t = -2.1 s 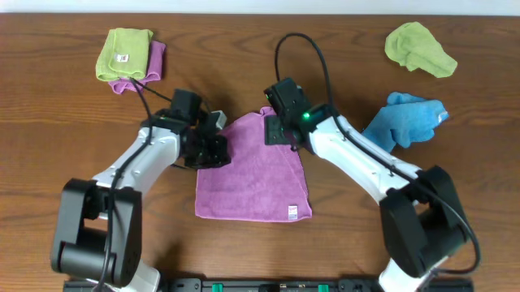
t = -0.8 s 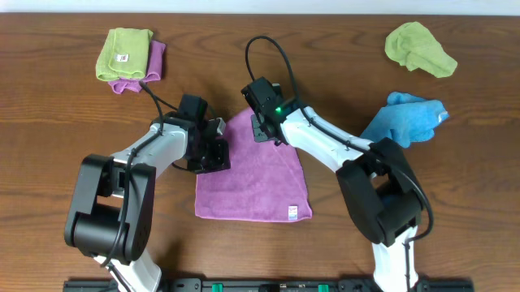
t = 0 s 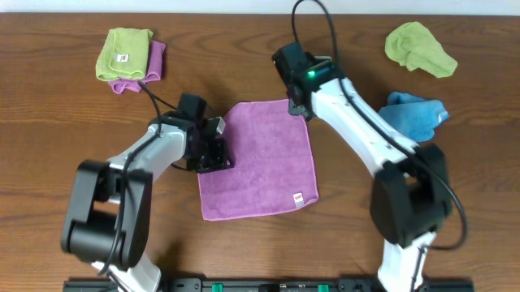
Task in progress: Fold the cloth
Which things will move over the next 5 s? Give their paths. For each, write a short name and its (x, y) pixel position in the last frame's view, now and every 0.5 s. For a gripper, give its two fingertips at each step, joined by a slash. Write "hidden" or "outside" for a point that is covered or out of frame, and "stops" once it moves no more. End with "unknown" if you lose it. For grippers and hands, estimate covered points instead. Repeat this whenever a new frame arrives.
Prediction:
purple cloth with white tag: (258, 161) (258, 161) (258, 161) (258, 161) (258, 161) (258, 158) (257, 157) (255, 104) (252, 71) (249, 71) (240, 146)
robot's left gripper: (225, 166)/(234, 164) (192, 159)/(222, 148) (189, 200)/(219, 182) (211, 204)/(230, 184) (220, 204)/(220, 204) (223, 193)/(224, 193) (224, 191)/(224, 190) (220, 105)/(221, 105) (199, 65)/(199, 65) (196, 71)/(196, 71) (184, 139)/(185, 139)
robot's right gripper: (306, 103)/(330, 104) (302, 116)/(346, 121) (317, 151)/(352, 163) (309, 156)/(342, 168) (308, 162)/(341, 175) (302, 184)/(326, 203) (296, 190)/(297, 191) (291, 99)/(291, 99) (307, 55)/(307, 55) (306, 60)/(306, 60) (300, 135)/(300, 135)

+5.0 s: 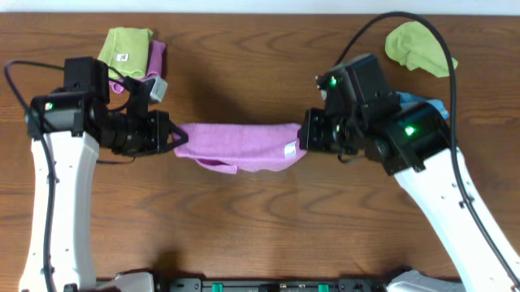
purple cloth with white tag: (240, 146) (240, 140) (240, 133) (240, 132) (239, 134) (237, 168) (237, 178) (240, 117) (247, 111) (252, 165) (247, 192)
robot's left gripper: (184, 139)/(185, 139) (186, 159)/(187, 158) (185, 130)/(185, 130) (188, 94)/(189, 94) (191, 112)/(192, 111) (180, 171)/(181, 170) (178, 180)/(179, 180) (190, 95)/(191, 95) (189, 117)/(190, 117) (198, 178)/(199, 178) (189, 208)/(189, 208)
robot's right gripper: (300, 135)/(300, 135) (304, 155)/(304, 155) (295, 125)/(295, 125) (289, 77)/(289, 77) (292, 99)/(292, 99) (302, 181)/(302, 181) (311, 192)/(311, 192) (306, 82)/(306, 82) (309, 113)/(309, 113) (311, 171)/(311, 171) (324, 216)/(324, 216)

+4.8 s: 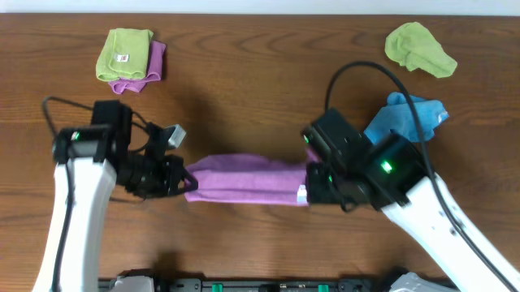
purple cloth with white tag: (249, 179) (245, 211) (238, 191) (232, 143) (231, 128) (232, 123) (232, 118) (230, 117) (228, 116) (225, 117) (222, 119)
robot's left gripper: (194, 186)/(195, 186) (185, 218)/(186, 218) (181, 177)/(182, 177) (178, 117)/(179, 117) (180, 98)/(184, 97) (162, 114)/(190, 103) (176, 148)/(202, 131) (208, 150)/(211, 148) (192, 147)/(192, 146) (182, 144)/(182, 143) (183, 145)/(183, 144)
robot's right gripper: (322, 192)/(322, 192) (324, 225)/(324, 225) (308, 195)/(308, 195) (288, 109)/(288, 109) (280, 73)/(283, 73) (282, 95)/(321, 97) (287, 106)/(318, 119) (282, 107)/(312, 122) (283, 122)/(301, 131) (269, 132)/(275, 134) (264, 145)/(278, 152)

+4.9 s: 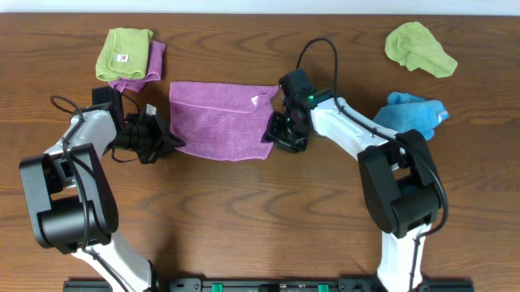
purple cloth with white tag: (222, 119) (223, 120) (231, 113) (240, 98) (245, 112) (251, 154) (256, 167) stops
robot's left gripper: (183, 144)/(183, 144) (185, 148)/(185, 147) (180, 101)/(180, 100) (178, 87)/(178, 86) (184, 123)/(184, 122) (186, 185)/(187, 185) (192, 209)/(205, 201) (211, 219)/(228, 204) (240, 222)/(259, 208) (250, 222)/(258, 219) (229, 221)/(229, 221)
robot's right gripper: (263, 142)/(278, 149) (261, 147)/(264, 148) (275, 99)/(275, 99) (282, 85)/(282, 85) (294, 114)/(294, 114) (301, 168)/(301, 168) (304, 179)/(304, 179) (297, 175)/(297, 175) (294, 175)/(294, 175) (290, 174)/(290, 174) (297, 180)/(297, 180)

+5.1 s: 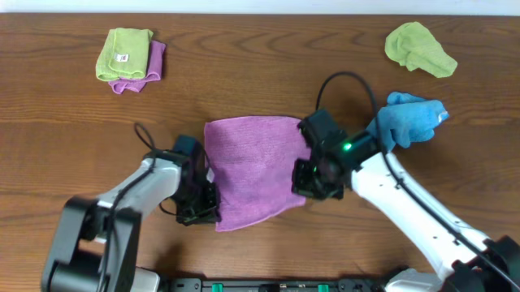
purple cloth with white tag: (256, 169) (258, 179) (256, 159) (257, 147) stops
robot's left gripper: (220, 219)/(220, 219) (211, 209)/(212, 209) (208, 156)/(208, 156) (213, 134)/(214, 133) (210, 135)/(217, 132) (188, 138)/(215, 126) (206, 122)/(206, 121) (224, 136)/(225, 135) (222, 141)/(223, 141) stops
robot's right gripper: (300, 195)/(300, 195) (293, 218)/(293, 218) (298, 170)/(298, 170) (300, 143)/(300, 143) (299, 139)/(305, 140) (293, 143)/(327, 150) (301, 146)/(337, 162) (303, 148)/(334, 170) (298, 154)/(325, 177) (294, 143)/(314, 164) (301, 146)/(301, 146)

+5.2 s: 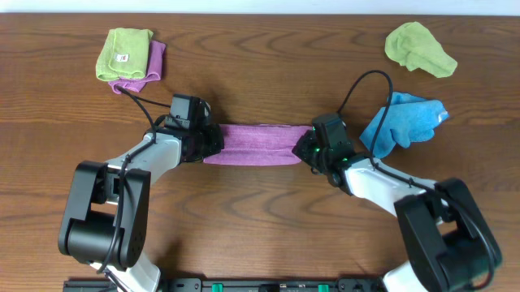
purple cloth with white tag: (256, 144) (248, 141) (238, 141) (235, 142) (233, 143) (231, 143) stops
robot's left gripper: (222, 143)/(222, 143) (222, 144)/(223, 143) (222, 144)/(223, 144) (224, 145)/(224, 145) (207, 140)/(207, 139) (201, 137)/(201, 137) (184, 137)/(185, 136) (173, 137)/(177, 134) (150, 137)/(167, 125) (138, 140)/(165, 120) (151, 158)/(175, 136)
robot's right gripper: (300, 144)/(300, 144) (278, 128)/(278, 128) (252, 120)/(252, 120) (231, 134)/(231, 134) (232, 134)/(232, 134) (225, 135)/(235, 134) (199, 147)/(234, 143) (192, 146)/(226, 144) (192, 156)/(220, 155) (198, 141)/(235, 141) (295, 147)/(338, 151)

